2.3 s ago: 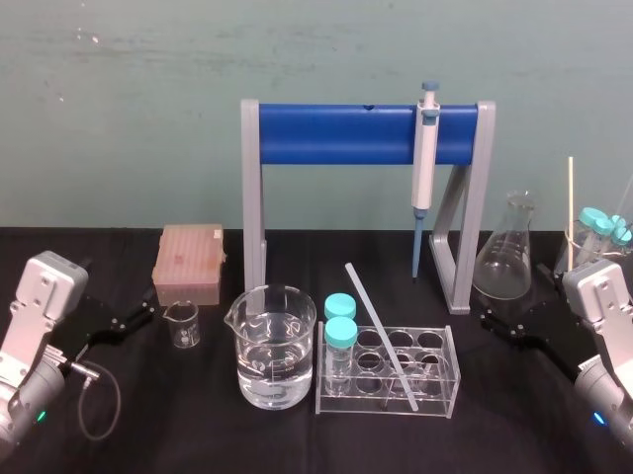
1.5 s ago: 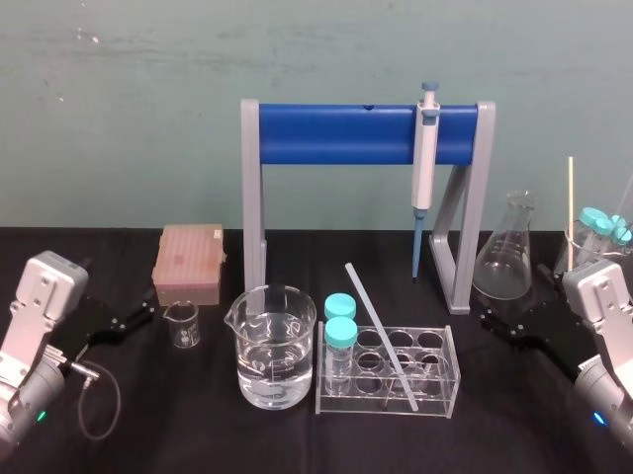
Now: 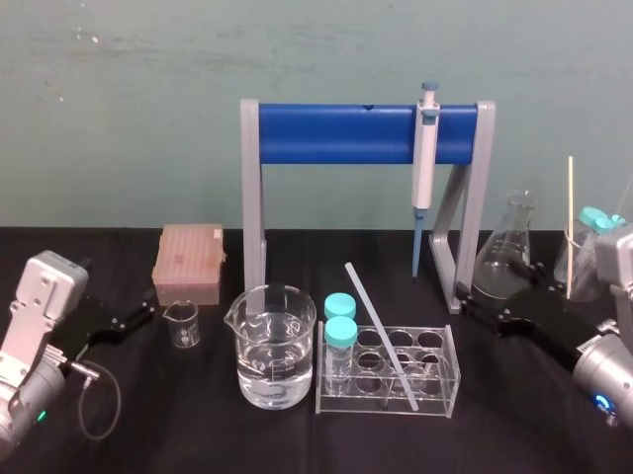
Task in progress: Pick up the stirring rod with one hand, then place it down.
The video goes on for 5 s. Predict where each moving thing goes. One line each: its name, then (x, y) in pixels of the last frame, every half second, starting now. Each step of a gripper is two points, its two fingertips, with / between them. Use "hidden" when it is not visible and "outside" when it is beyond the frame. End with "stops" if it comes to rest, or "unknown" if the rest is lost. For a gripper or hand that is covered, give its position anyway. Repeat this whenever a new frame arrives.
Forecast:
translucent white stirring rod: (382, 337) (382, 337) (382, 337) (382, 337) (382, 337) (382, 337) (384, 336) (385, 313) (424, 263) (469, 243) (504, 227)
robot's right gripper: (454, 284)/(504, 261) (384, 305)/(424, 271) (337, 307)/(373, 271) (325, 304)/(362, 270) (326, 303)/(360, 272) (334, 295)/(352, 278) (345, 289)/(349, 285) (354, 263)/(358, 260) (406, 208)/(411, 205) (487, 172)/(492, 170) (491, 171)/(496, 169)

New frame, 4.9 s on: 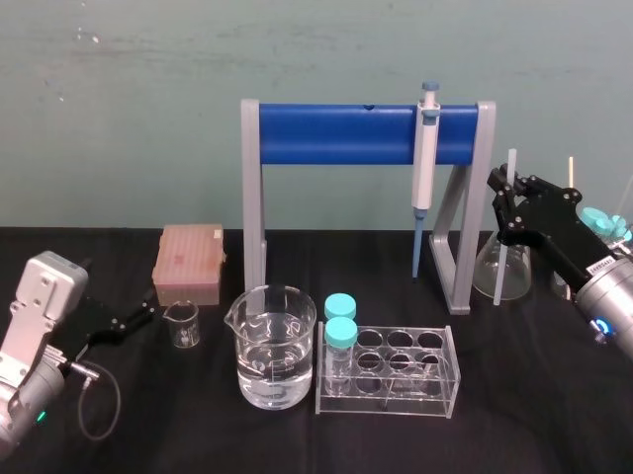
translucent white stirring rod: (504, 227) (501, 224) (500, 223) (499, 223) (497, 223) (487, 226) (444, 230) (423, 254) (409, 282) (398, 286) (393, 311)
robot's right gripper: (492, 171)/(497, 169) (488, 168)/(493, 166) (487, 165)/(492, 163) (486, 165)/(491, 163) (484, 167)/(489, 165) (475, 171)/(480, 168) (426, 170)/(430, 167) (395, 198)/(399, 194) (388, 228)/(391, 225) (374, 235)/(378, 232) (368, 260)/(372, 257)

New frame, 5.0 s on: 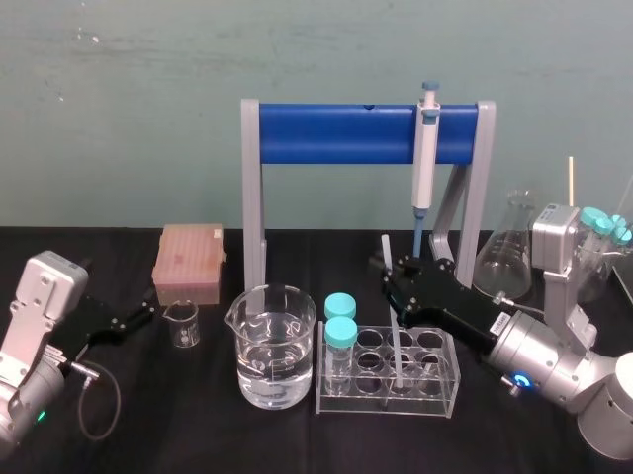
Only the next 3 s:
translucent white stirring rod: (393, 311) (393, 318) (393, 325) (389, 329) (385, 333) stops
robot's right gripper: (368, 260)/(372, 257) (368, 271)/(371, 268) (367, 275)/(370, 272) (359, 276)/(373, 264) (349, 284)/(380, 256) (395, 271)/(438, 243) (491, 273)/(546, 260)

